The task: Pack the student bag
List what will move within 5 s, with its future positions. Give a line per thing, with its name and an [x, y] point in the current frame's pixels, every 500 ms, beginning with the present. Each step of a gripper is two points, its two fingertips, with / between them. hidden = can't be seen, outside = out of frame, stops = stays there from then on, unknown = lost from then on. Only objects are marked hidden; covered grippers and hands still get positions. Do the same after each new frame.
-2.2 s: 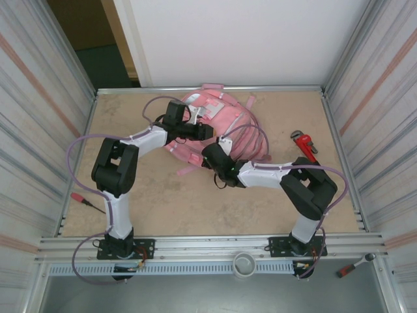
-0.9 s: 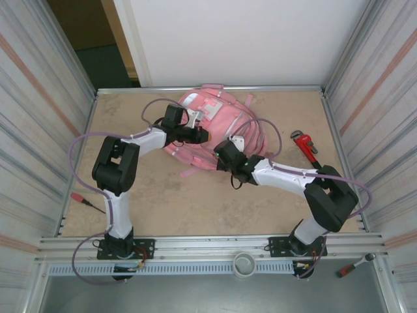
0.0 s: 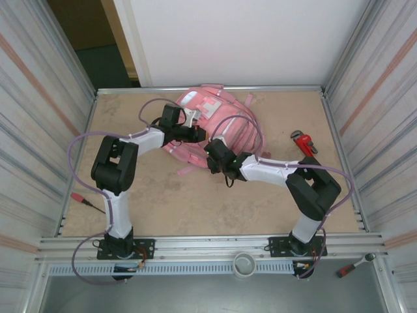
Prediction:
robot's left gripper: [207, 137]/[207, 137] [207, 136]/[207, 136] [206, 136]/[206, 136] [206, 136]/[206, 137] [206, 136]/[206, 136] [205, 135]/[205, 135] [204, 135]/[204, 135] [205, 135]/[205, 135] [206, 136]/[206, 136] [204, 135]/[209, 136] [209, 143]/[214, 152]
robot's right gripper: [214, 160]/[218, 159] [213, 158]/[216, 157] [216, 158]/[216, 158] [215, 159]/[219, 157] [209, 157]/[214, 157] [208, 155]/[213, 154] [208, 151]/[208, 151] [221, 152]/[221, 152] [229, 149]/[229, 149] [225, 149]/[225, 149] [224, 154]/[224, 154]

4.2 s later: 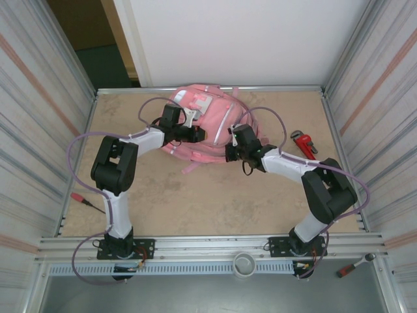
pink backpack: [211, 124] [209, 127] [207, 130] [206, 133] [206, 133] [208, 134] [206, 135] [205, 136] [205, 136] [205, 137] [207, 140]
robot's left gripper: [206, 136]/[206, 136] [201, 136]/[207, 139] [214, 146]/[217, 158] [218, 143]/[218, 153] [219, 150]/[219, 151] [219, 152]/[219, 153] [212, 156]/[212, 157] [212, 156]/[212, 157] [212, 156]/[212, 158] [211, 156]/[211, 158] [208, 158]/[208, 159]
robot's right gripper: [229, 148]/[229, 148] [224, 151]/[224, 151] [224, 156]/[224, 156] [224, 155]/[224, 155] [228, 155]/[228, 155] [237, 153]/[237, 153] [245, 145]/[245, 145] [226, 155]/[232, 153] [223, 159]/[228, 157] [230, 156]/[232, 156] [248, 147]/[249, 147]

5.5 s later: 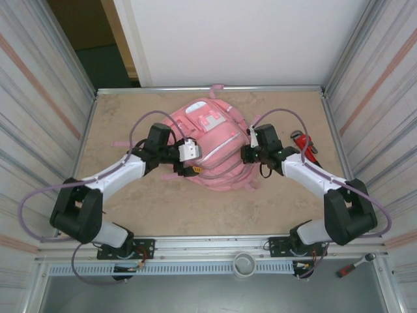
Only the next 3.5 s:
pink backpack: [208, 144] [201, 148] [201, 149] [200, 150] [197, 151] [192, 149] stops
robot's left gripper: [200, 149]/[202, 169] [220, 152]/[222, 170] [217, 158]/[217, 159] [207, 161]/[208, 162] [202, 162]/[202, 163] [200, 162]/[201, 163] [204, 148]/[207, 168] [122, 137]/[146, 137]
robot's right gripper: [243, 152]/[244, 152] [232, 158]/[233, 158] [233, 161]/[233, 161] [234, 158]/[234, 158] [230, 154]/[230, 154] [226, 152]/[226, 152] [252, 141]/[271, 141] [282, 143]/[303, 144]

